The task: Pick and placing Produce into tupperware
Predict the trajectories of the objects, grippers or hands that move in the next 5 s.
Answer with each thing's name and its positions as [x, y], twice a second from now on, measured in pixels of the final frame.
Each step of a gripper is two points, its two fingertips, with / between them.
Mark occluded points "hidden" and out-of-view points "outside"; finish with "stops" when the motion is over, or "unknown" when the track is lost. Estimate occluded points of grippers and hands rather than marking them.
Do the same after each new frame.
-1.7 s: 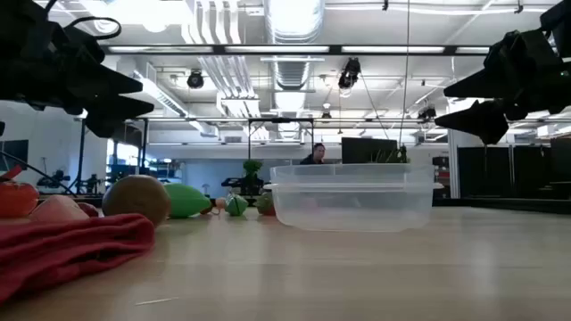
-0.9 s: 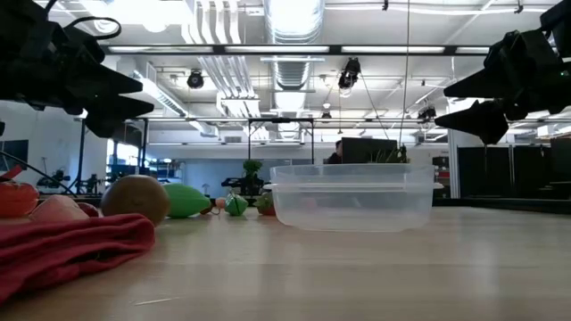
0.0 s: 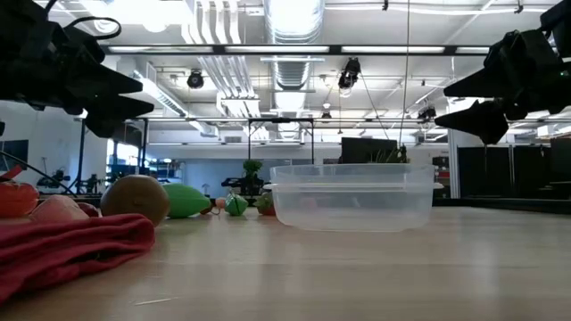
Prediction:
robot's left gripper: [150, 117]/[140, 102] [149, 117]/[140, 102] [157, 68]/[152, 36] [160, 19]/outside [101, 122]/[84, 123] [64, 152]/[40, 159] [60, 158]/[27, 164] [74, 151]/[43, 154] [35, 154]/outside [27, 171]/outside [19, 178]/outside
robot's right gripper: [442, 93]/[435, 120] [433, 52]/[429, 93] [435, 41]/[432, 82] [432, 51]/[435, 90] [431, 57]/[436, 95] [429, 59]/[433, 98] [429, 59]/[432, 99] [428, 57]/[431, 98] [428, 57]/[430, 99] [428, 54]/[428, 97] [426, 57]/[426, 101]

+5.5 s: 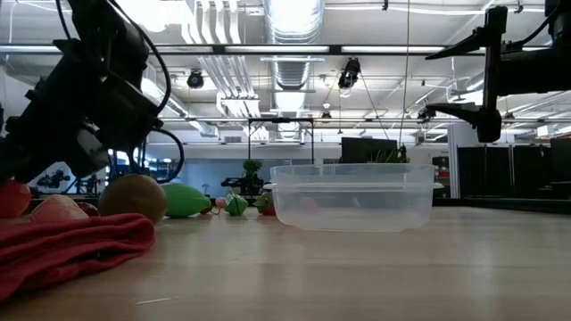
red toy tomato: [8, 199] [25, 198] [47, 198] [77, 199] [113, 200] hidden hidden hidden [193, 202] stops
green toy corn with yellow end: [178, 201] [177, 201] [177, 201] [177, 201] [177, 201] [183, 201] [193, 200] [204, 200] [215, 200] stops
robot's left gripper: [14, 187]/outside [30, 190]/outside [39, 191]/[3, 208] [53, 201]/[25, 216] [105, 199]/[88, 212] [132, 210]/[113, 219] [152, 194]/[132, 197] [168, 205]/[153, 209] [177, 194]/[162, 187] [207, 180]/[191, 173] [204, 184]/[187, 178]

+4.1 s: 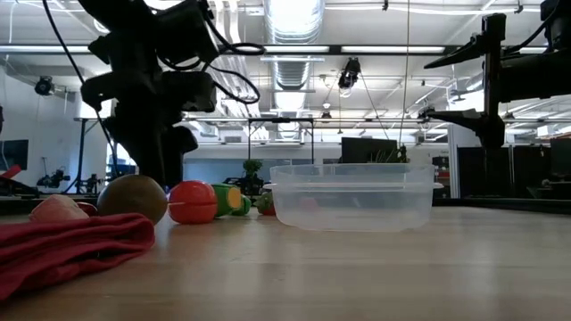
red toy tomato: [193, 202] [193, 202] [193, 202] [194, 202] [194, 202] [194, 202] [194, 202] [196, 202] [248, 95] [311, 135] [313, 167]
brown toy potato: [133, 202] [133, 202] [133, 202] [133, 202] [132, 202] [131, 202] [129, 202] [121, 201] stops
robot's left gripper: [178, 192]/[162, 184] [204, 184]/[187, 177] [208, 178]/[193, 173] [226, 158]/[215, 150] [206, 168]/[187, 153] [207, 190]/[181, 194] [204, 214]/[177, 224] [204, 215]/[186, 223] [260, 112]/[247, 110] [321, 153]/[309, 157] [324, 169]/[319, 175]
robot's right gripper: [423, 70]/[426, 114] [424, 67]/[426, 112] [423, 73]/[427, 118] [423, 75]/[427, 120] [425, 78]/[429, 124] [425, 80]/[429, 126] [425, 83]/[430, 129] [425, 87]/[431, 133] [425, 88]/[431, 133] [429, 82]/[432, 130] [431, 82]/[433, 131]

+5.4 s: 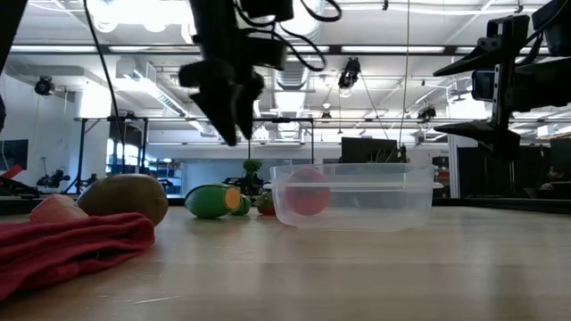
green toy corn with yellow end: [213, 201] [212, 201] [211, 201] [206, 201] [208, 201] [247, 125] [334, 106] [360, 137] [366, 170] [378, 194] [379, 194]
robot's left gripper: [248, 137]/[232, 144] [208, 178]/[175, 184] [227, 188]/[203, 198] [222, 208]/[200, 217] [218, 207]/[204, 213] [258, 131]/[246, 132] [352, 114]/[351, 106] [364, 165]/[363, 165] [363, 158]/[362, 159] [355, 149]/[361, 150] [257, 77]/[269, 79]
robot's right gripper: [432, 79]/[434, 129] [431, 81]/[433, 129] [427, 86]/[432, 132] [427, 85]/[432, 132] [427, 85]/[432, 132] [427, 85]/[432, 132] [433, 78]/[435, 129] [435, 61]/[432, 113] stops

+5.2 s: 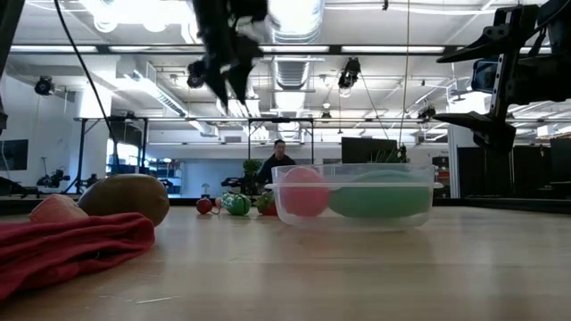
small pink toy peach: [220, 203] [220, 203] [220, 203] [220, 203] [220, 203] [220, 203] [218, 203] [215, 193] [289, 110] [315, 151] hidden
robot's left gripper: [227, 107]/[241, 106] [208, 156]/[224, 160] [213, 182]/[230, 185] [207, 197]/[227, 197] [212, 203]/[227, 202] [215, 206]/[226, 206] [215, 207]/[222, 207] [213, 197]/[218, 197] [295, 115]/[291, 113] [321, 158]/[318, 155] [304, 161]/[303, 153]

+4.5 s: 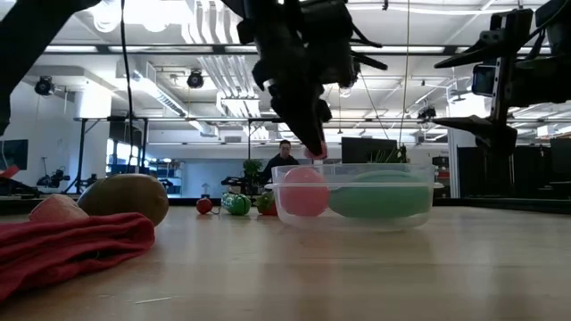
salmon-pink toy fruit piece: [59, 213] [59, 213] [59, 213] [59, 213] [59, 213] [56, 213] [52, 205] [104, 159] [301, 122] hidden hidden
robot's left gripper: [321, 158]/[318, 155] [304, 161]/[303, 153] [175, 101]/[191, 91] [79, 116]/[111, 98] [27, 177]/[71, 168] [33, 228]/[79, 228] [54, 237]/[85, 236] [115, 156]/[140, 147] [306, 129]/[316, 117] [309, 162]/[322, 148] [182, 132]/[170, 114]
robot's right gripper: [433, 71]/[432, 121] [435, 72]/[434, 123] [435, 81]/[437, 132] stops

